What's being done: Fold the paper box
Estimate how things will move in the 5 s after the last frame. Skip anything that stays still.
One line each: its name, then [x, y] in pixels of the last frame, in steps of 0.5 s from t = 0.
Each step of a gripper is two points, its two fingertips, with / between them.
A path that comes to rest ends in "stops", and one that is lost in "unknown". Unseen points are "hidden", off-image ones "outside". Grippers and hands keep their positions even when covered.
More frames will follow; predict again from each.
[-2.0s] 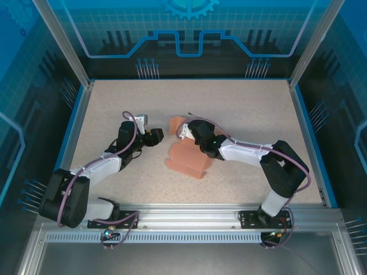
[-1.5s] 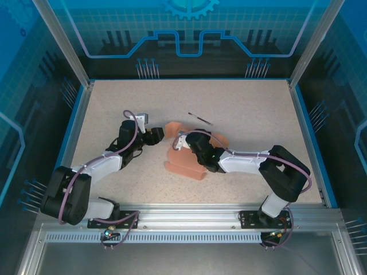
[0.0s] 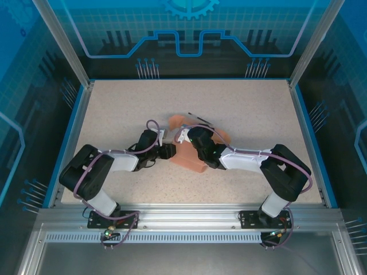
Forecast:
robot's left gripper: [168, 148]/[175, 149] [175, 145]/[176, 145] [176, 144]/[176, 144] [176, 143]/[177, 143] [173, 144]/[176, 144] [164, 135]/[170, 135] [156, 123]/[162, 121] [163, 129]/[169, 128] [167, 133]/[173, 132] [170, 134]/[177, 133] [173, 134]/[179, 133]

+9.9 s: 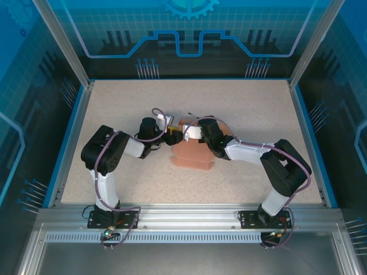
orange paper box: [197, 144] [196, 144] [196, 146] [196, 146] [194, 147] [192, 147] [190, 148] stops
robot's left gripper: [178, 130]/[184, 133] [179, 130]/[185, 133] [179, 131]/[184, 133] [180, 131]/[184, 134] [179, 129]/[184, 132] [178, 130]/[183, 132] [177, 129]/[179, 129] [177, 129]/[178, 129] [174, 128]/[179, 130] [172, 129]/[181, 132] [176, 127]/[182, 129]
robot's right gripper: [201, 123]/[201, 123] [200, 124]/[200, 123] [200, 124]/[200, 124] [200, 124]/[200, 124] [199, 125]/[199, 125] [198, 126]/[198, 126] [196, 128]/[197, 127] [194, 129]/[194, 129] [196, 129]/[196, 129] stops

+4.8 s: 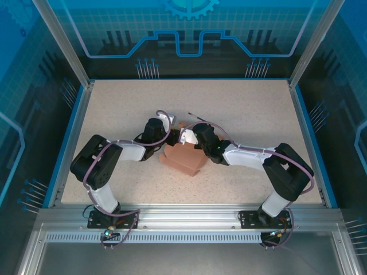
robot's left gripper: [174, 129]/[181, 131] [177, 127]/[182, 128] [178, 127]/[182, 128] [179, 127]/[181, 127] [179, 127]/[181, 128] [171, 128]/[181, 131] [173, 134]/[182, 138] [175, 136]/[183, 140] [178, 135]/[183, 137] stops

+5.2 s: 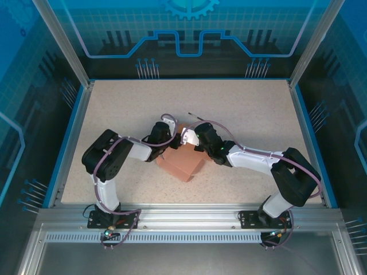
orange paper box: [187, 152] [187, 151] [187, 151] [186, 151] [187, 147] [193, 136] [191, 144] [190, 151] stops
robot's left gripper: [175, 134]/[182, 136] [175, 131]/[184, 134] [177, 126]/[185, 129] [178, 127]/[186, 129] [181, 127]/[185, 128] [172, 124]/[175, 124] [178, 131]/[180, 131] [180, 131]/[182, 132] [180, 132]/[182, 133] [179, 131]/[183, 133] [176, 133]/[184, 137]
robot's right gripper: [198, 132]/[198, 132] [199, 132]/[199, 132] [199, 133]/[199, 132] [199, 133]/[199, 133] [198, 134]/[198, 134] [195, 138]/[195, 138] [201, 129]/[205, 123] [199, 132]/[204, 123] [200, 131]/[200, 130] stops

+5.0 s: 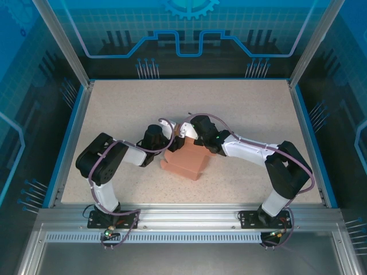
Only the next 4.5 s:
robot's left gripper: [176, 133]/[184, 137] [173, 136]/[180, 140] [175, 136]/[180, 139] [175, 135]/[179, 138] [178, 134]/[181, 136] [179, 133]/[181, 134] [178, 131]/[181, 132] stops

